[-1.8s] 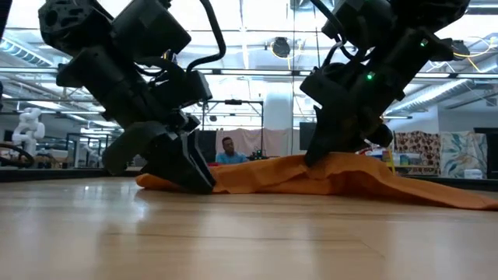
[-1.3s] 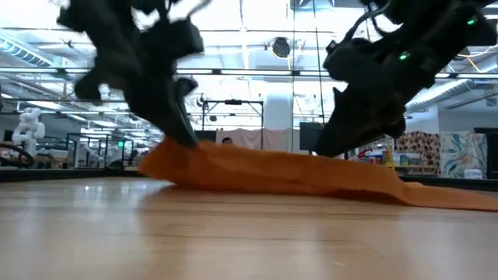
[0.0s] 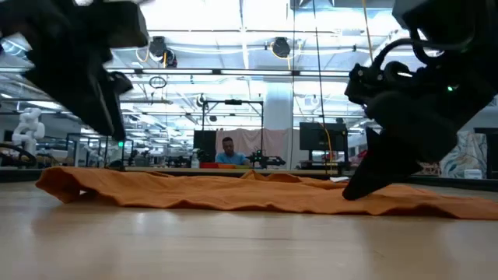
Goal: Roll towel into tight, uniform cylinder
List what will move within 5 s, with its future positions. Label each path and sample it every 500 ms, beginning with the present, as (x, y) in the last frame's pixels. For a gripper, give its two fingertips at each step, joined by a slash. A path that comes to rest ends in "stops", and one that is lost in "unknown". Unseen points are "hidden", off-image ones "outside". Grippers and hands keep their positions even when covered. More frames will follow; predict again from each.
robot's left gripper: (121, 137)/(107, 133) (76, 131)/(47, 126) (92, 148)/(75, 157) (88, 172)/(69, 196) (53, 122)/(28, 151) (49, 111)/(3, 136) (189, 122)/(173, 147) (251, 143)/(246, 155) (256, 157)/(253, 162) (255, 167)/(258, 175) (257, 172)/(260, 178)
robot's right gripper: (346, 208)/(352, 205) (342, 198)/(349, 196) (341, 197)/(349, 196) (341, 197)/(349, 196) (343, 198)/(351, 197) (356, 198)/(361, 196) (352, 177)/(356, 174) (376, 166)/(379, 159) (380, 154)/(385, 147) (357, 131)/(365, 125) (351, 132)/(360, 125)

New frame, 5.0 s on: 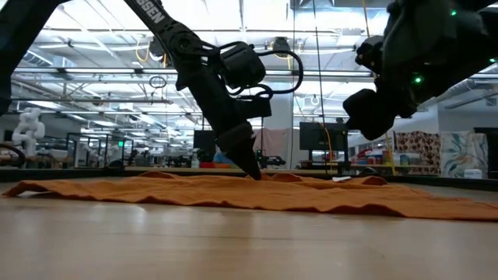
robot's left gripper: (257, 172)/(260, 178) (257, 184)/(258, 188) (247, 182)/(248, 184) (247, 181)/(248, 184) (251, 179)/(252, 182) (252, 179)/(253, 181) (254, 178)/(256, 181) (254, 178)/(256, 181) (254, 178)/(256, 181) (253, 180)/(254, 182) (253, 183)/(254, 186)
robot's right gripper: (351, 132)/(360, 125) (349, 133)/(358, 127) (364, 160)/(369, 150) (338, 135)/(339, 128) (338, 164)/(341, 160) (333, 180)/(337, 173) (332, 175)/(337, 167) (328, 184)/(330, 177) (332, 193)/(333, 189) (328, 180)/(328, 180) (329, 172)/(329, 172)

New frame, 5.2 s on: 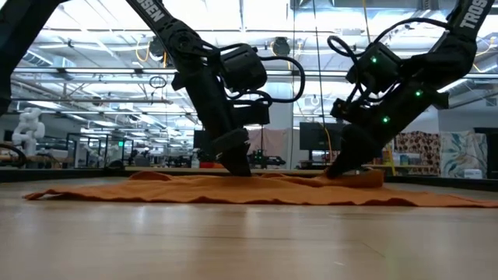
orange towel: (265, 190) (260, 190) (260, 191) (260, 191) (260, 191) (259, 191) (257, 191) (257, 191) (249, 193) stops
robot's left gripper: (248, 185)/(249, 188) (242, 188)/(242, 191) (244, 188)/(244, 191) (244, 188)/(244, 191) (245, 188)/(245, 191) (245, 188)/(245, 191) (242, 190)/(241, 194) (241, 191)/(240, 195) (236, 174)/(236, 176) (209, 161)/(207, 164) (209, 178)/(208, 182)
robot's right gripper: (331, 182)/(331, 181) (325, 176)/(327, 175) (326, 179)/(327, 178) (326, 180)/(329, 179) (330, 190)/(330, 189) (326, 183)/(326, 183) (330, 170)/(330, 170) (330, 162)/(331, 161) (332, 161)/(338, 157) (328, 173)/(335, 171) (302, 150)/(310, 152)

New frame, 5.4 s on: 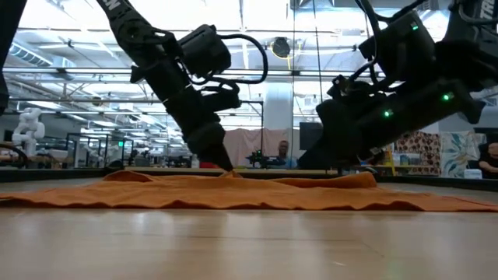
robot's left gripper: (230, 165)/(232, 168) (229, 169)/(230, 174) (231, 172)/(232, 177) (234, 180)/(235, 185) (235, 182)/(235, 183) (230, 171)/(230, 172) (218, 160)/(218, 160) (229, 161)/(230, 162) (225, 176)/(227, 181) (222, 182)/(222, 183) (217, 177)/(219, 183)
robot's right gripper: (300, 171)/(308, 173) (302, 188)/(309, 186) (301, 188)/(308, 187) (301, 188)/(308, 186) (302, 190)/(309, 188) (296, 186)/(302, 185) (257, 151)/(265, 150) (249, 164)/(255, 160) (239, 169)/(244, 170) (235, 197)/(242, 196) (237, 201)/(244, 200)

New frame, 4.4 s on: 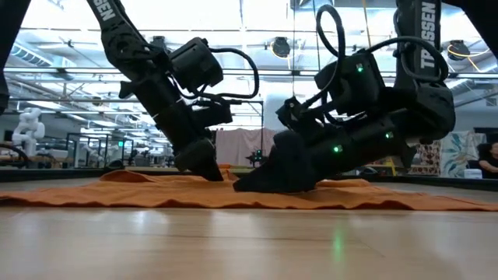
orange towel: (243, 193) (243, 192) (243, 192) (243, 192) (243, 192) (238, 192) (235, 192) (235, 192) (236, 192) (232, 188) (226, 180)
robot's left gripper: (223, 183)/(223, 185) (215, 177)/(216, 181) (220, 177)/(223, 183) (223, 184)/(224, 187) (220, 184)/(220, 184) (207, 179)/(209, 184) (194, 168)/(195, 174) (187, 170)/(187, 176) (197, 173)/(197, 179) (198, 174)/(198, 175) (200, 127)/(200, 128)
robot's right gripper: (236, 195)/(243, 195) (236, 200)/(244, 199) (239, 207)/(246, 205) (240, 210)/(247, 208) (241, 213)/(248, 210) (242, 213)/(249, 211) (243, 216)/(250, 213) (244, 216)/(251, 213) (244, 216)/(251, 213) (244, 216)/(251, 213) (242, 166)/(250, 164)

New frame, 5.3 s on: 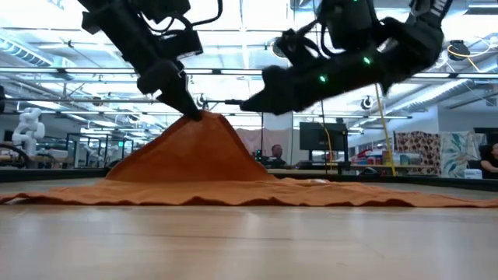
robot's left gripper: (200, 118)/(200, 118) (199, 115)/(199, 115) (198, 115)/(198, 115) (191, 119)/(190, 120) (196, 93)/(192, 104) (202, 97)/(205, 120) (206, 90)/(208, 106) (207, 99)/(210, 112) (208, 113)/(214, 130) (212, 112)/(218, 132) (211, 112)/(214, 125)
robot's right gripper: (242, 113)/(250, 112) (228, 119)/(234, 115) (227, 135)/(232, 129) (227, 135)/(227, 135) (226, 133)/(226, 133) (221, 128)/(221, 128) stops

